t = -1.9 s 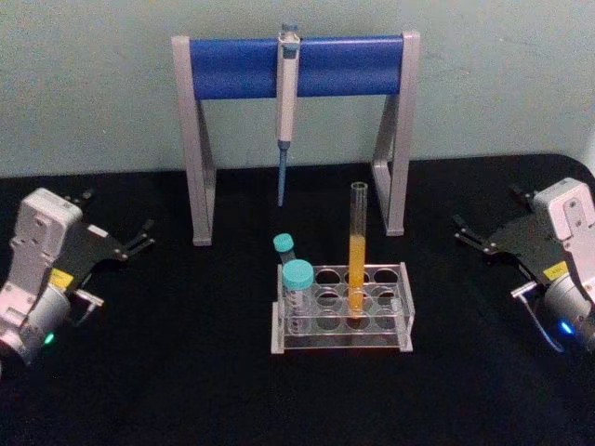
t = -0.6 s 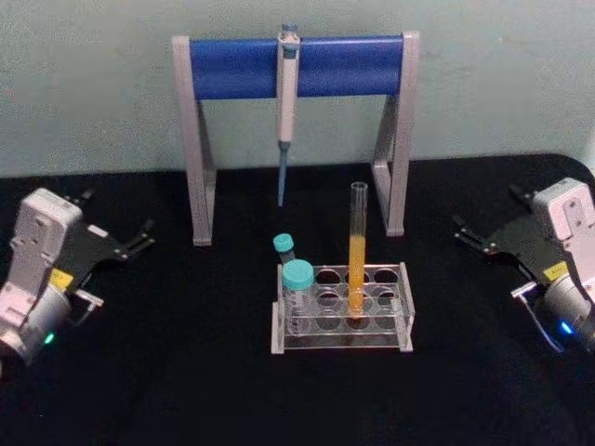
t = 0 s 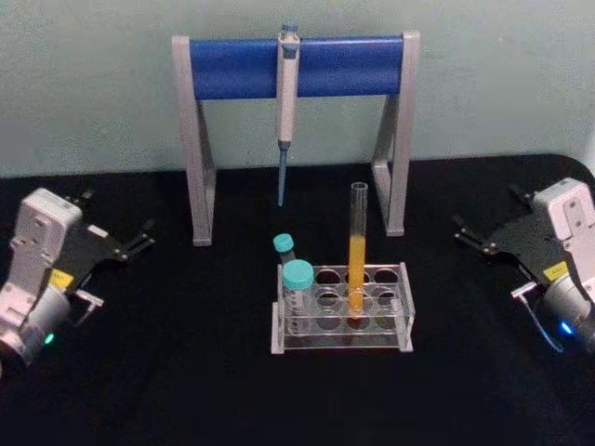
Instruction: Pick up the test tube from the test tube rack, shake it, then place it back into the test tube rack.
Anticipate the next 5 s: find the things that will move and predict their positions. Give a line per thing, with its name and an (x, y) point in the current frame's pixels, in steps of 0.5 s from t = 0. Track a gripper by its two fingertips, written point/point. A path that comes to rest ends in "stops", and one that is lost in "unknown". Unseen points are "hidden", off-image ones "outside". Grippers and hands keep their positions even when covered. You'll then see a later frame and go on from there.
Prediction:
robot's right gripper: (463, 227)/(515, 197) (463, 227)/(515, 197) (463, 227)/(515, 197) (463, 227)/(515, 198) (448, 247)/(500, 217) (409, 271)/(455, 241) (366, 279)/(408, 251) (343, 262)/(384, 236) (334, 254)/(375, 229) (333, 253)/(374, 228) (339, 248)/(366, 232)

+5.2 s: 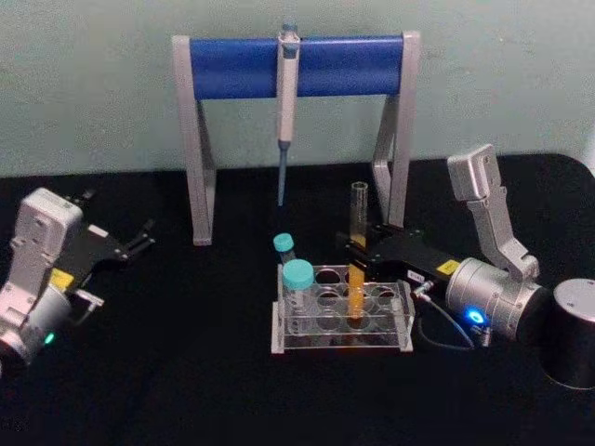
glass test tube with orange liquid: (357, 253) (363, 250) (363, 247) (363, 242) (367, 226) (382, 219) (397, 213) (386, 227) (355, 212) (373, 187) (385, 196)
robot's right gripper: (344, 246)/(363, 235) (350, 244)/(360, 238) (350, 239)/(360, 232) (349, 233)/(359, 225) (352, 216)/(363, 208) (357, 192)/(369, 183) (380, 188)/(392, 180) (366, 231)/(377, 221) (335, 201)/(347, 192) (359, 181)/(371, 173) (364, 183)/(376, 175)

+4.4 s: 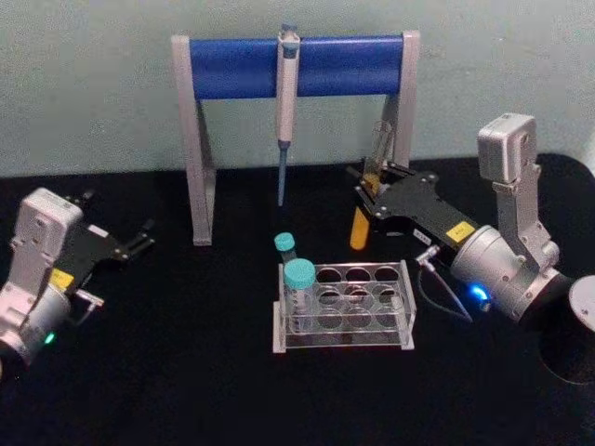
glass test tube with orange liquid: (371, 185) (383, 194) (395, 203) (407, 213) (358, 231) (367, 192) (387, 196) (398, 199) (376, 196) (354, 192) (370, 181)
robot's right gripper: (356, 180)/(368, 173) (364, 183)/(376, 175) (376, 182)/(388, 175) (390, 209)/(402, 200) (341, 222)/(352, 212) (353, 182)/(365, 175) (364, 180)/(376, 172) (393, 201)/(406, 192) (354, 237)/(365, 227) (327, 195)/(338, 186) (358, 177)/(370, 170)

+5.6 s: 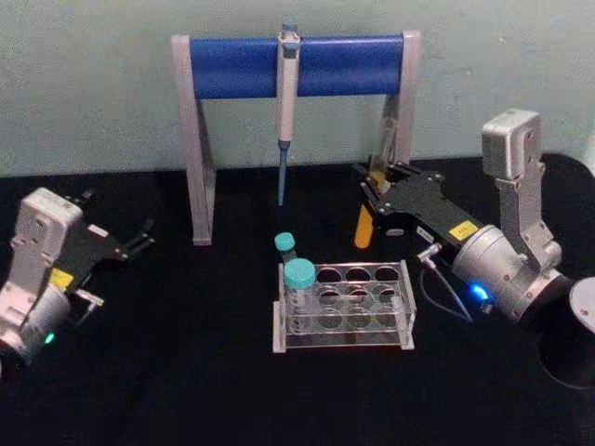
glass test tube with orange liquid: (376, 183) (375, 184) (375, 192) (373, 206) (371, 220) (369, 229) (366, 238) (364, 247) (362, 253) stops
robot's right gripper: (361, 178)/(374, 171) (360, 180)/(372, 173) (358, 186)/(370, 178) (359, 203)/(371, 195) (356, 213)/(368, 205) (355, 219)/(366, 211) (349, 236)/(360, 228) (350, 243)/(361, 235) (349, 250)/(359, 242) stops

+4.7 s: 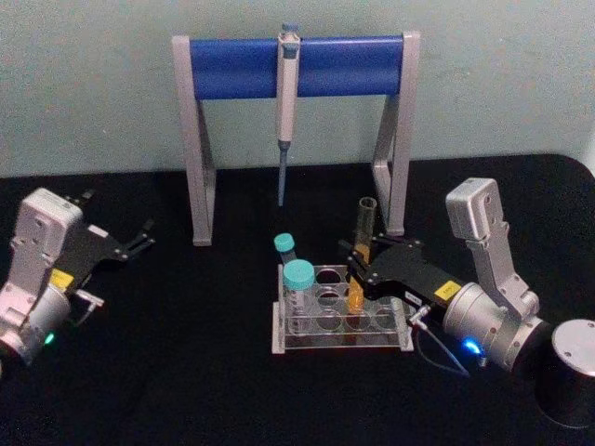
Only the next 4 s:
robot's right gripper: (347, 252)/(358, 245) (340, 256)/(363, 239) (331, 263)/(373, 232) (335, 261)/(380, 230) (393, 270)/(439, 240) (436, 270)/(489, 251) (429, 290)/(480, 273) stops

